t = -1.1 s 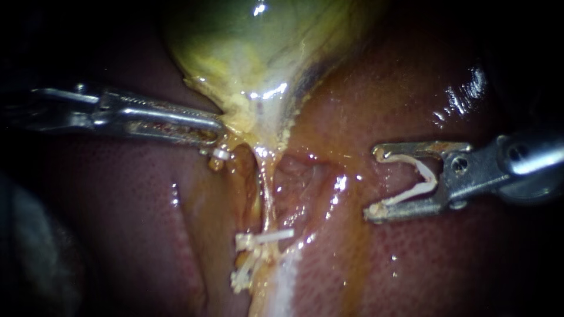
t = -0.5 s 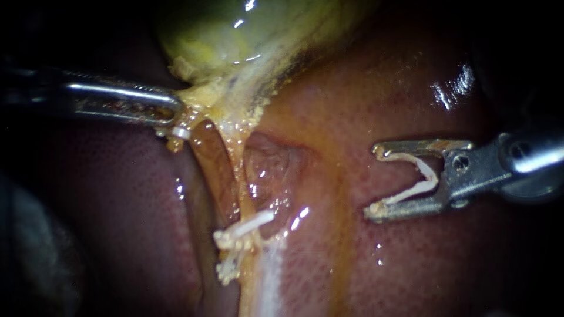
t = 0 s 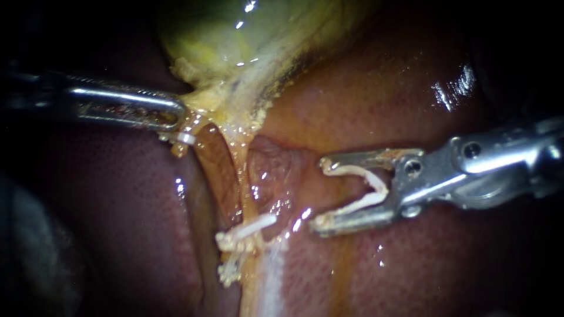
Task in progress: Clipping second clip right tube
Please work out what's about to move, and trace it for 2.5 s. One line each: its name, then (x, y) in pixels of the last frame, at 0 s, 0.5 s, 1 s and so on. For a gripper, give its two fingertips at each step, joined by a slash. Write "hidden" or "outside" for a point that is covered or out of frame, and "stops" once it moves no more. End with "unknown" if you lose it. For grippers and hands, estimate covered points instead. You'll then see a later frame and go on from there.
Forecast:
white surgical clip: (354, 193) (294, 203) (256, 215) (237, 223) (234, 231) (230, 239)
closed white surgical clip: (247, 230) (245, 231) (234, 236) (227, 242) (226, 248) (224, 254)
right gripper: (321, 163)/(312, 226) (268, 178)/(254, 231) (233, 194)/(214, 239) (210, 204)/(198, 244) (202, 217)/(195, 247) (194, 231)/(192, 250)

